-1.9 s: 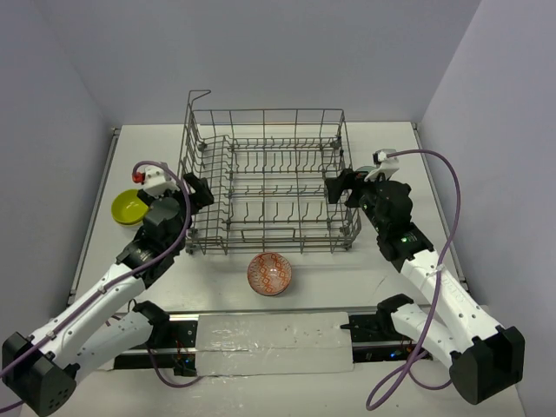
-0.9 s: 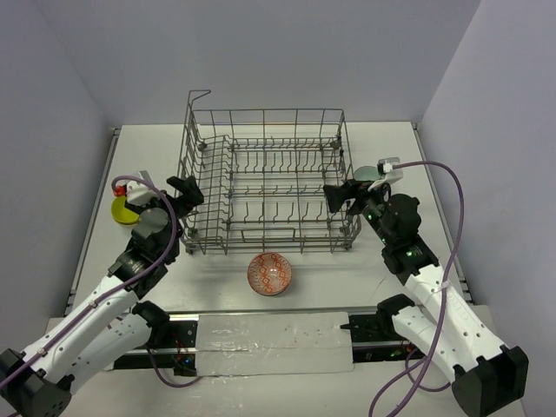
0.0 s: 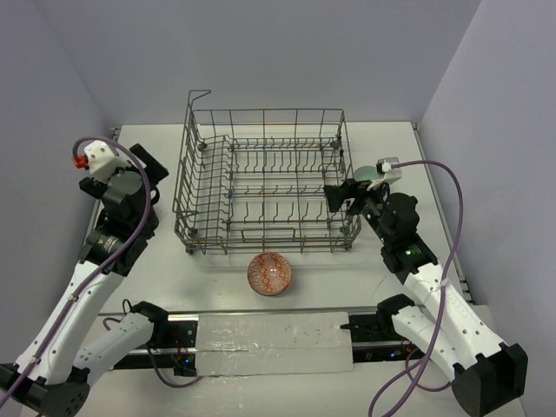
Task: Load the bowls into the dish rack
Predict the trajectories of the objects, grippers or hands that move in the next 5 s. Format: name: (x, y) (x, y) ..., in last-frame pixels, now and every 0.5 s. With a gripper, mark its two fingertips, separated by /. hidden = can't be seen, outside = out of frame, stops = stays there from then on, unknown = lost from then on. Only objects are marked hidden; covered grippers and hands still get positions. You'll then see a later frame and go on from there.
robot's left gripper: (115, 175)/(146, 154) (108, 186)/(139, 167) (115, 196)/(145, 179) (122, 203)/(149, 186) (126, 208)/(152, 193) (133, 211)/(157, 196) (134, 214)/(155, 201) (137, 215)/(154, 205) (140, 214)/(151, 207) stops

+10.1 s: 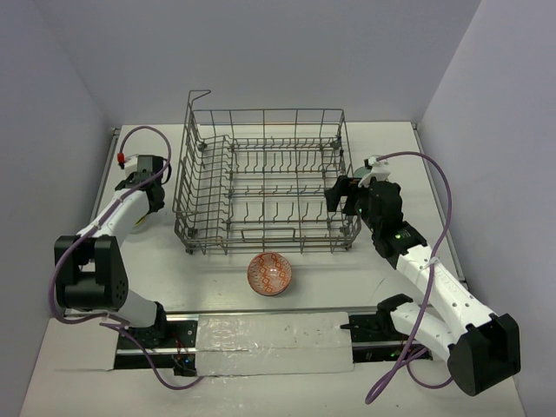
lime green bowl: (129, 209) (129, 210) (129, 213) (127, 219) (127, 218) (127, 218) (127, 218) (127, 218) (127, 220) (126, 223) (122, 217)
white and teal patterned bowl with yellow centre: (129, 215) (129, 215) (129, 216) (127, 222) stops

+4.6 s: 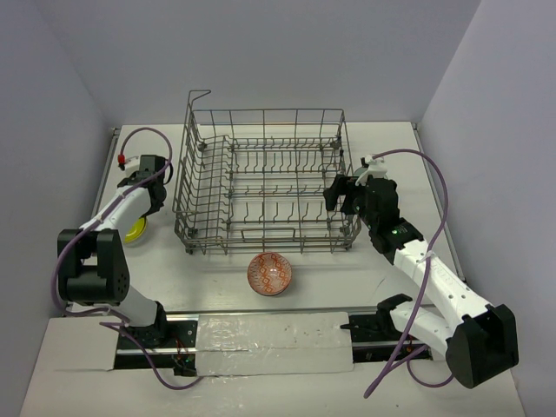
lime green bowl: (126, 224) (121, 215) (117, 206) (112, 197) (126, 170) (169, 150) (231, 134) (289, 116) (321, 115) (333, 118) (338, 120)
robot's left gripper: (140, 213)/(141, 213) (142, 204)/(143, 204) (139, 197)/(140, 197) (131, 189)/(132, 189) (142, 159)/(142, 158) (181, 139)/(182, 139) (246, 124)/(247, 124) (295, 112)/(295, 112) (325, 113)/(325, 113) (334, 120)/(335, 120) (337, 114)/(337, 114)
robot's right gripper: (325, 191)/(350, 191) (325, 191)/(351, 191) (324, 191)/(350, 191) (323, 191)/(348, 191) (323, 191)/(348, 191) (323, 192)/(348, 191) (327, 189)/(352, 189) (333, 185)/(359, 186) (339, 181)/(365, 184) stops

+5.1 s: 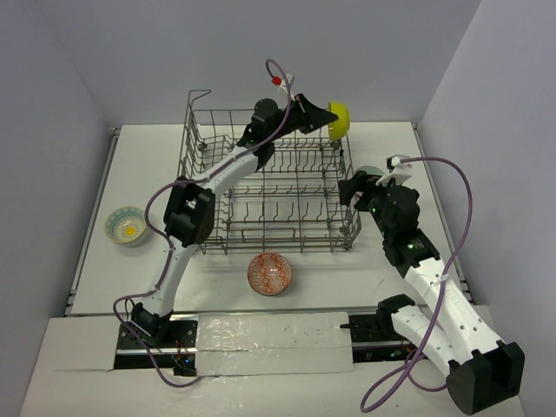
lime green bowl: (339, 121) (333, 130) (334, 134) (333, 135) (331, 136) (329, 136) (326, 138) (324, 138) (321, 141) (319, 145) (319, 146)
robot's left gripper: (337, 115)/(337, 115) (333, 125)/(333, 124) (333, 127)/(333, 127) (332, 128)/(333, 128) (328, 129)/(328, 129) (324, 131)/(325, 131) (320, 135)/(320, 134) (318, 137)/(318, 136) (314, 146)/(317, 143) (313, 151)/(318, 147) (315, 149)/(324, 141)

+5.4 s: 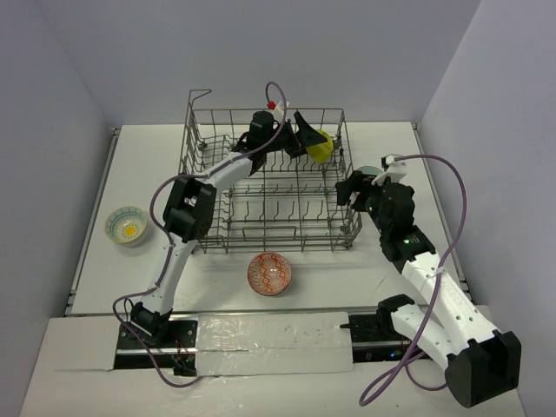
robot's left gripper: (315, 148)/(327, 139) (314, 148)/(328, 141) (313, 149)/(328, 142) (308, 149)/(325, 142) (304, 149)/(322, 142) (298, 132)/(320, 129) (248, 115)/(280, 116) (166, 144)/(203, 138) (129, 183)/(164, 171) (120, 205)/(152, 190) (127, 214)/(156, 199)

